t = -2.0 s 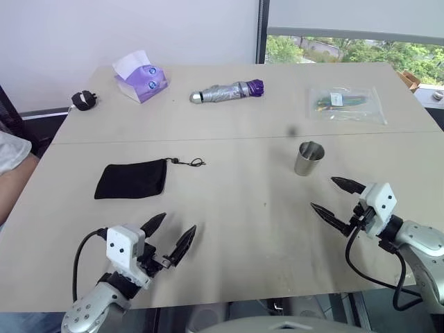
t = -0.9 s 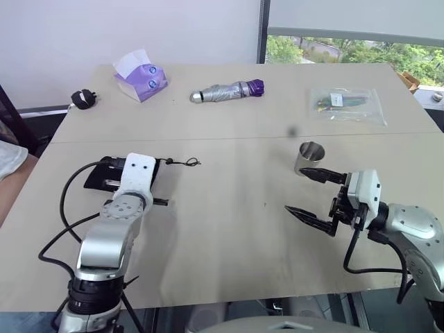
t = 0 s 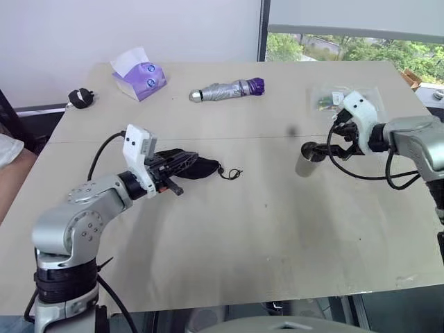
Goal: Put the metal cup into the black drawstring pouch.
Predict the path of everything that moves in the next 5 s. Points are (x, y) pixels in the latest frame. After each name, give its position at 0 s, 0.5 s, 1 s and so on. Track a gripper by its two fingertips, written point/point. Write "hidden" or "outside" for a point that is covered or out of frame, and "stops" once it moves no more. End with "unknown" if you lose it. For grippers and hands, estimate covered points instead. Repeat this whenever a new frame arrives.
black drawstring pouch: (183, 164) (182, 165) (179, 168) (176, 170) (173, 170) (189, 157) (187, 153) (181, 158) (175, 163) stops
metal cup: (309, 159) (309, 155) (285, 162) (261, 169) (247, 171) (216, 165) (216, 164) (216, 164) (217, 164) (208, 169) (200, 173)
left gripper: (196, 153)/(198, 155) (195, 154)/(197, 156) (190, 163)/(193, 166) (186, 173)/(189, 175) (183, 176)/(186, 179) (202, 162)/(203, 164) (198, 153)/(199, 155) (193, 157)/(194, 159) (187, 161)/(189, 163) (193, 164)/(195, 166) (198, 164)/(200, 166)
right gripper: (314, 146)/(312, 149) (314, 144)/(313, 148) (292, 151)/(291, 154) (271, 158)/(270, 161) (257, 160)/(257, 164) (225, 154)/(224, 158) (223, 154)/(223, 158) (225, 155)/(224, 159) (227, 157)/(226, 160) (217, 162)/(217, 165) (208, 167)/(207, 170)

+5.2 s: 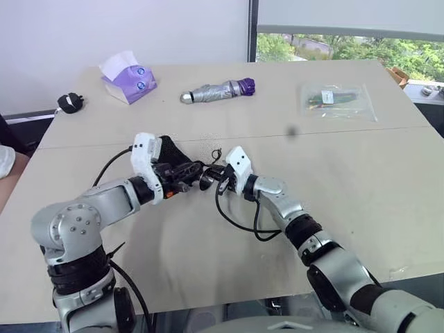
black drawstring pouch: (174, 162) (184, 156) (189, 160) (190, 161) (192, 156) (197, 153) (202, 160) (221, 163) (246, 164) (249, 159) (254, 149)
metal cup: (196, 174) hidden hidden hidden (200, 158) (199, 157) (203, 163) (203, 164) hidden hidden hidden
left gripper: (200, 164)/(202, 166) (210, 159)/(211, 162) (211, 156)/(213, 159) (207, 149)/(209, 152) (199, 138)/(201, 141) (193, 132)/(195, 134) (195, 141)/(197, 143) (213, 136)/(219, 141) (250, 120)/(258, 127) (265, 119)/(267, 122) (266, 126)/(269, 129)
right gripper: (204, 169)/(203, 172) (206, 156)/(205, 160) (200, 153)/(197, 160) (218, 146)/(210, 168) (225, 138)/(213, 166) (219, 139)/(210, 155) (226, 142)/(224, 145) (243, 117)/(242, 121) (249, 96)/(248, 102) (270, 90)/(269, 95) (316, 85)/(314, 89)

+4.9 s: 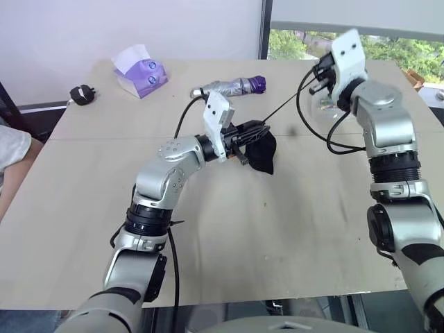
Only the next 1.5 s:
black drawstring pouch: (257, 148) (258, 147) (263, 145) (267, 142)
left gripper: (267, 125)/(270, 127) (229, 150)/(240, 155) (182, 180)/(204, 186) (161, 194)/(187, 200)
right gripper: (316, 74)/(314, 78) (329, 118)/(318, 128) (345, 160)/(323, 177) (352, 176)/(327, 196)

